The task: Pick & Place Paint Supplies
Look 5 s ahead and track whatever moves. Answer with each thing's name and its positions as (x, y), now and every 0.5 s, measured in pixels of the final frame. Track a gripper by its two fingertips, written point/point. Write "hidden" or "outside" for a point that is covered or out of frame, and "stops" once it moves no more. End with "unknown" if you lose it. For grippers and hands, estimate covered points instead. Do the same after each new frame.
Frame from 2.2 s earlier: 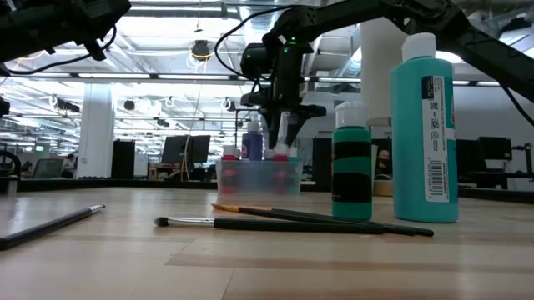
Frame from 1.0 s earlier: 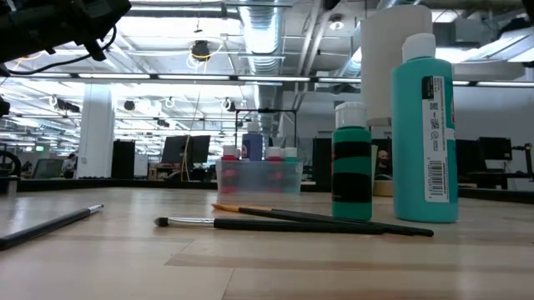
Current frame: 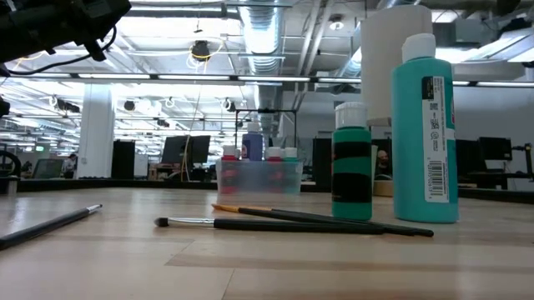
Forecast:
large teal paint bottle: (424, 133) (425, 133) (429, 132) (431, 132) (432, 132) (433, 133) (374, 119) (301, 102) (252, 96) (254, 114) (263, 125)
robot's right gripper: outside/(502, 15) (403, 41)/(435, 61) (391, 31)/(423, 55) (400, 49)/(433, 71) (416, 65)/(440, 79) (421, 66)/(435, 72) (361, 61)/(373, 65) (303, 72)/(313, 77) (262, 74)/(270, 79) (264, 83)/(272, 87) (269, 95)/(277, 97)

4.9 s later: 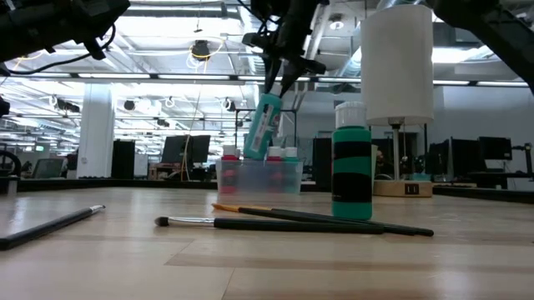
large teal paint bottle: (264, 122) (260, 134) (255, 145) (252, 154) stops
robot's right gripper: (269, 94)/(278, 97) (265, 111)/(273, 114) (261, 126)/(271, 128) (251, 123)/(267, 127) (269, 91)/(288, 97) (293, 22)/(317, 42) (309, 27)/(336, 46) (342, 77)/(365, 85) (348, 82)/(363, 87) (421, 84)/(434, 90) (368, 54)/(385, 79)

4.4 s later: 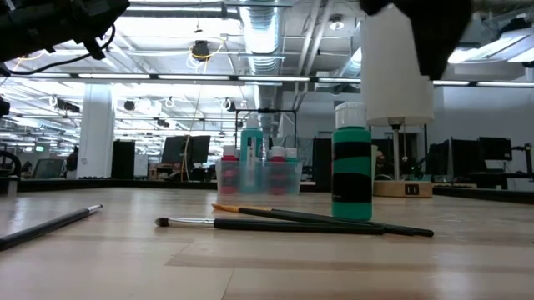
green paint bottle with black stripes: (351, 163) (351, 163) (351, 163) (351, 163) (351, 163) (351, 163) (352, 163) (304, 132) (265, 110) (261, 122) (258, 135)
robot's right gripper: (421, 77)/(429, 81) (382, 64)/(400, 87) (324, 45)/(337, 67) (326, 59)/(338, 75) (341, 90)/(359, 107) (334, 102)/(353, 117) (342, 130)/(357, 138) (335, 130)/(341, 133) (263, 87)/(271, 90) (263, 94)/(271, 96) (260, 112)/(268, 114)

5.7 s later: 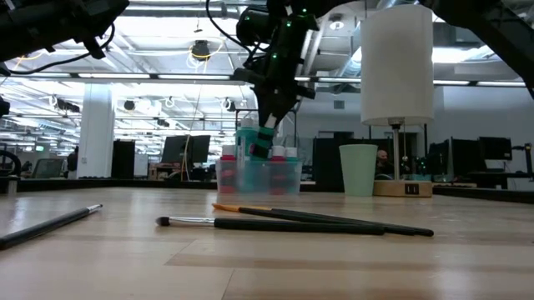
large teal paint bottle: (248, 155) (244, 155) (236, 161) (236, 161) (236, 161) (236, 161) (236, 161) (237, 161) (238, 162) (239, 162) (220, 148)
green paint bottle with black stripes: (263, 140) (259, 139) (264, 157) (267, 167) (266, 169) (266, 169) (266, 169) (266, 169) (267, 169) (268, 169) (257, 170)
clear plastic bin: (259, 178) (259, 178) (259, 178) (259, 178) (259, 178) (259, 178) (259, 178) (259, 178) (259, 178) (259, 178) (247, 178)
robot's right gripper: (262, 125)/(271, 126) (260, 124)/(269, 126) (262, 141)/(271, 141) (254, 138)/(264, 139) (233, 127)/(245, 129) (209, 98)/(225, 103) (205, 112)/(220, 115) (208, 131)/(224, 132) (210, 138)/(226, 139) (215, 141)/(221, 141) (200, 117)/(206, 118)

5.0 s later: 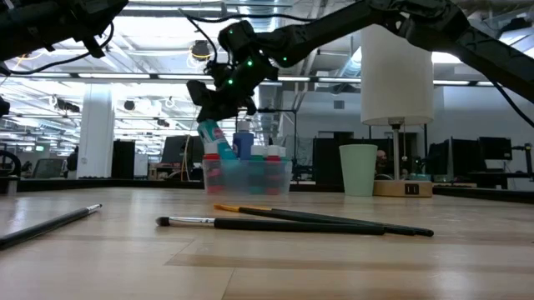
large teal paint bottle: (220, 148) (210, 138) (202, 130) (210, 126) (218, 129) (215, 145) (215, 149) (215, 153) stops
robot's left gripper: outside outside outside outside outside outside outside outside outside (142, 14)/(142, 14) (149, 26)/(149, 26)
robot's right gripper: (200, 117)/(206, 118) (191, 107)/(197, 108) (186, 99)/(192, 101) (213, 82)/(220, 85) (210, 95)/(217, 97) (208, 108)/(218, 112) (204, 91)/(220, 94) (251, 80)/(268, 90) (232, 156)/(250, 163) (235, 177)/(255, 181) (241, 181)/(262, 184)

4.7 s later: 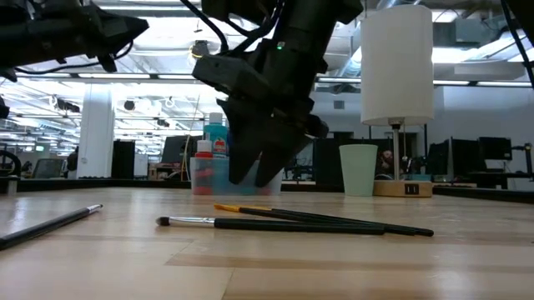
wide orange-tipped paintbrush: (314, 218) (314, 218) (314, 218) (304, 218) (294, 218) (279, 219) (261, 219) stops
long orange-tipped paintbrush: (335, 220) (335, 220) (335, 220) (335, 220) (335, 220) (334, 220) (332, 220) (330, 220) (309, 181) (284, 132) (309, 78)
thin orange-tipped paintbrush: (325, 218) (325, 218) (325, 218) (345, 169) (365, 119) (422, 132) (513, 217) hidden hidden hidden hidden
robot's left gripper: (148, 23)/(148, 23) (137, 9)/(137, 9) outside (141, 28)/(140, 28) (147, 72)/(147, 72) stops
robot's right gripper: (237, 180)/(260, 183) (241, 180)/(261, 182) (244, 180)/(263, 181) (237, 178)/(261, 180) (237, 178)/(262, 180) (239, 215)/(265, 213) (250, 198)/(273, 195) (258, 201)/(279, 198) (271, 210)/(280, 209) (263, 156)/(263, 156) (312, 7)/(312, 7)

